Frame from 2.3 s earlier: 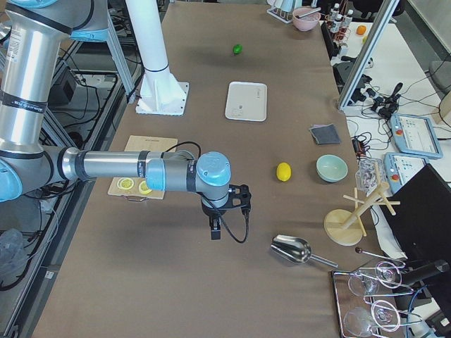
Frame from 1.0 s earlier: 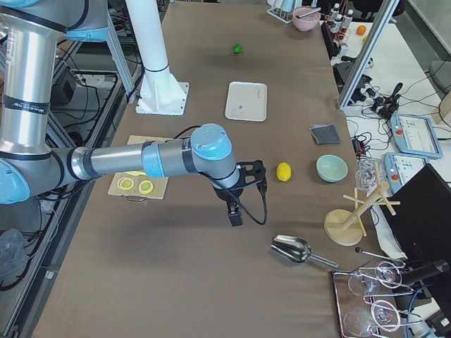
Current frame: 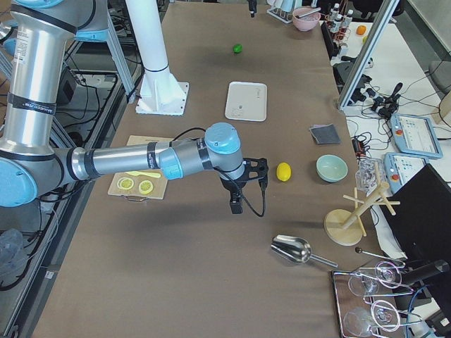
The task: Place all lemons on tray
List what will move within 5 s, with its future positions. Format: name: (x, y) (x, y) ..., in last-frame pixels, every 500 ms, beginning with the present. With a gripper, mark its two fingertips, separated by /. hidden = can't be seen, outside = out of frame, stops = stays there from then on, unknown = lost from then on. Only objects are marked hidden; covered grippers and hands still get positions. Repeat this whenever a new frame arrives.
green lime: (237, 49) (237, 49) (237, 49) (237, 49) (238, 49) (239, 50) (246, 62) (250, 73) (251, 83) (252, 89) (254, 90)
robot's left gripper: (256, 13)/(253, 17) (244, 31)/(243, 36) (240, 42)/(239, 47) (239, 45)/(238, 51) (239, 48)/(238, 52) (242, 50)/(240, 53) (251, 60)/(251, 63) (251, 77)/(251, 80) (251, 78)/(251, 83) (262, 57)/(260, 64) (267, 35)/(262, 42)
robot's right gripper: (240, 187)/(240, 211) (239, 187)/(238, 210) (238, 187)/(238, 210) (238, 187)/(238, 210) (238, 187)/(238, 210) (238, 187)/(238, 210) (239, 187)/(239, 210) (239, 187)/(239, 210) (240, 186)/(241, 209) (248, 179)/(250, 202) (265, 168)/(266, 187)

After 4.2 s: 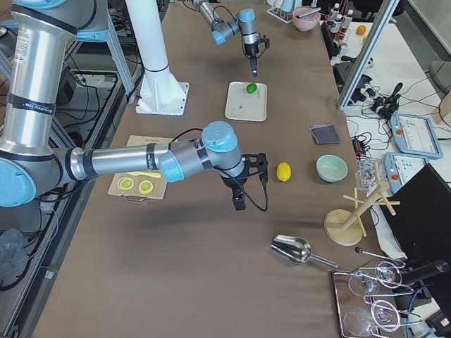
robot's left gripper: (256, 72)/(255, 77) (266, 44)/(262, 51) (268, 32)/(262, 40) stops
robot's right gripper: (242, 183)/(244, 206) (256, 176)/(257, 198) (270, 159)/(271, 176) (278, 152)/(282, 167) (280, 157)/(291, 169) (285, 147)/(298, 157) (285, 155)/(303, 158) (272, 162)/(291, 165) (271, 167)/(290, 169) (273, 172)/(292, 174) (274, 174)/(288, 177)

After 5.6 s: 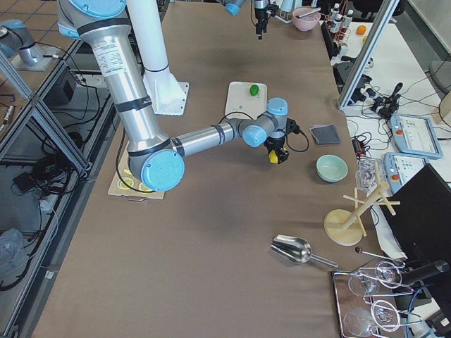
yellow lemon: (276, 156) (263, 130) (249, 104) (249, 106) hidden hidden (249, 106) stops
robot's left gripper: (265, 33)/(260, 40) (265, 33)/(260, 40) (265, 33)/(260, 40) (265, 33)/(260, 40) (266, 28)/(261, 34) (270, 6)/(266, 12) outside outside outside stops
robot's right gripper: (266, 148)/(273, 156) (248, 114)/(249, 123) (246, 101)/(245, 110) (256, 93)/(255, 106) (265, 109)/(268, 125) (261, 154)/(268, 173) (241, 202)/(246, 228) (219, 229)/(218, 256) (217, 233)/(216, 261) (226, 220)/(226, 245) (227, 215)/(226, 241)

